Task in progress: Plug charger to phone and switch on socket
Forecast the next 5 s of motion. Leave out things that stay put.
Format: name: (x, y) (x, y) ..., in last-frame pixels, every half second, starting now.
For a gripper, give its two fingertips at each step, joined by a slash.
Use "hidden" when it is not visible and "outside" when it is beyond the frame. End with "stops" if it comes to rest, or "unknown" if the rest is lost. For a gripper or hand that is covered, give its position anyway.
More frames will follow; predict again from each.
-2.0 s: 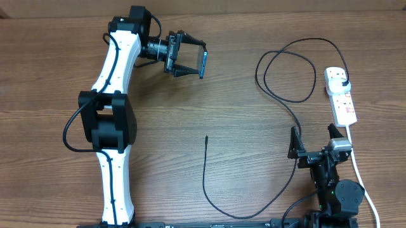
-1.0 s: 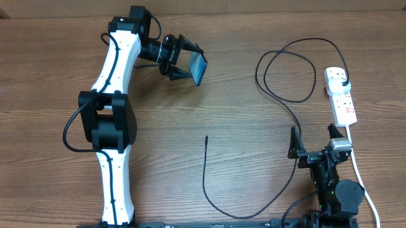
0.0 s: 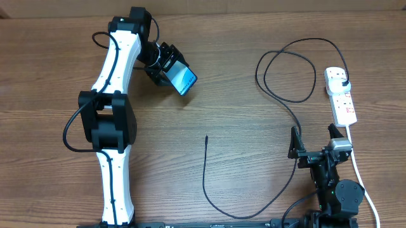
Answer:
blue-screen smartphone: (179, 75) (177, 76) (177, 75) (184, 70) (185, 66) (195, 66) (214, 72) (229, 74) (237, 79) (240, 80) (241, 80)
robot's left gripper: (174, 82)/(187, 65) (172, 82)/(185, 66) (171, 80)/(185, 64) (176, 74)/(191, 58) (177, 69)/(191, 52) (188, 71)/(202, 53) (209, 79)/(223, 61) (226, 82)/(238, 62) (237, 89)/(250, 69) stops
robot's right gripper: (294, 130)/(328, 126) (295, 128)/(329, 126) (301, 123)/(334, 124) (281, 90)/(306, 88) (266, 74)/(275, 83) (243, 77)/(257, 86) (229, 80)/(248, 88) (232, 77)/(251, 87) (234, 78)/(251, 88) (240, 81)/(247, 85) (244, 82)/(246, 84)

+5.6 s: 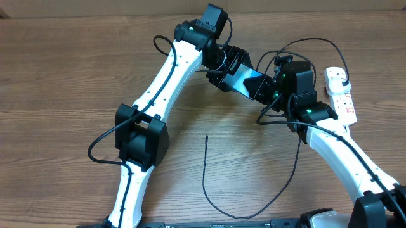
blue-screen smartphone: (242, 80) (249, 79) (255, 75) (257, 63) (242, 49) (238, 49) (234, 48) (233, 48) (232, 48) (233, 49) (235, 51)
robot's left gripper: (238, 88)/(251, 67) (237, 90)/(256, 63) (224, 86)/(242, 58) (214, 66)/(231, 37) (216, 51)/(232, 23) (221, 54)/(239, 26) (224, 48)/(233, 32) (225, 48)/(234, 32) (227, 44)/(232, 36) (231, 38)/(232, 37) (230, 41)/(231, 40)
robot's right gripper: (246, 83)/(246, 83) (246, 83)/(246, 83) (261, 77)/(261, 77) (260, 62)/(260, 62) (246, 55)/(246, 55) (237, 55)/(237, 55) (237, 54)/(237, 54) (235, 54)/(235, 54) (235, 54)/(235, 54) (236, 53)/(236, 53) (238, 44)/(231, 61)

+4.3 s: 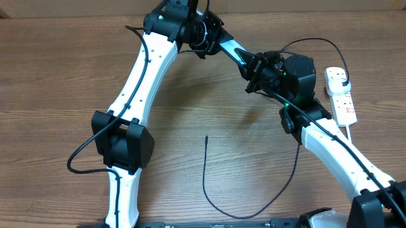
blue-screen smartphone: (232, 48) (234, 50) (229, 49) (206, 44) (189, 42) (188, 44) (187, 44) (186, 43) (181, 40) (175, 39) (174, 39)
robot's left gripper: (228, 43)/(231, 37) (231, 39)/(231, 38) (229, 40)/(230, 40) (199, 31)/(199, 30) (188, 29)/(189, 29) (191, 29)/(191, 29) (192, 31)/(192, 30) (192, 29)/(192, 29) (186, 25)/(186, 25) (178, 24)/(179, 24) (178, 24)/(179, 23)
robot's right gripper: (234, 54)/(234, 54) (236, 52)/(235, 54) (239, 38)/(227, 68) (240, 40)/(237, 66) (230, 56)/(240, 73) (228, 72)/(246, 83) (240, 80)/(266, 90) (242, 106)/(272, 112) (217, 124)/(247, 125) (199, 140)/(228, 140) (202, 141)/(229, 143)

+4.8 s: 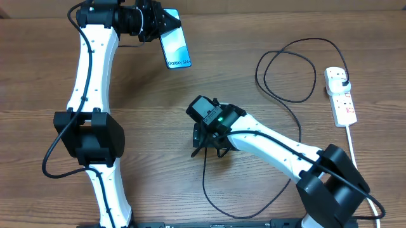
blue-screen smartphone: (174, 39) (174, 38) (174, 38) (174, 38) (174, 38) (174, 38) (174, 37) (174, 37) (172, 35) (163, 29) (156, 23)
black charger cable: (285, 106) (285, 106) (285, 106) (285, 106) (285, 106) (285, 106) (285, 106) (285, 106) (285, 106) (282, 104) (274, 100)
robot's left gripper: (178, 24)/(179, 24) (178, 24)/(179, 23) (178, 24)/(179, 23) (178, 24)/(179, 23) (178, 24)/(179, 23) (178, 23)/(179, 22) (178, 22)/(179, 22) (178, 22)/(179, 22) (179, 22)/(179, 21) (164, 12)/(164, 12) (162, 4)/(163, 4)
robot's right gripper: (201, 140)/(227, 142) (203, 145)/(230, 146) (200, 149)/(225, 149) (200, 149)/(218, 148) (198, 148)/(216, 147) (197, 147)/(213, 146) (201, 147)/(209, 146) (204, 147)/(206, 147) (207, 146)/(207, 146) (199, 133)/(200, 133) (168, 102)/(168, 102)

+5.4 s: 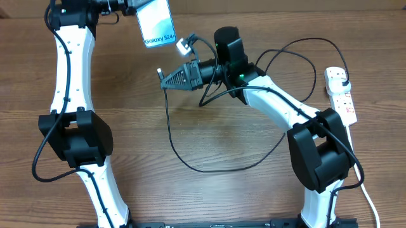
blue-screen smartphone: (154, 14) (154, 8) (154, 8) (156, 11) (158, 13) (159, 16) (159, 19) (159, 21) (159, 21) stops
robot's left gripper: outside outside outside outside outside outside outside outside outside outside (170, 2)/(171, 1)
robot's right gripper: (164, 84)/(164, 84) (170, 70)/(170, 70) (171, 64)/(171, 64) (170, 63)/(170, 63) (171, 65)/(171, 65) (171, 69)/(171, 69) (172, 69)/(172, 69) (172, 70)/(172, 70) (173, 74)/(173, 74) (181, 71)/(181, 71) (181, 71)/(181, 71)

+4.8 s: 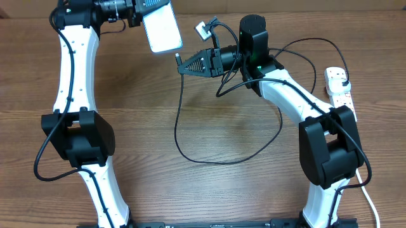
blue-screen smartphone: (160, 22) (166, 22) (171, 23) stops
robot's left gripper: (168, 1)/(168, 1) (171, 1)/(171, 1) (177, 2)/(177, 2) stops

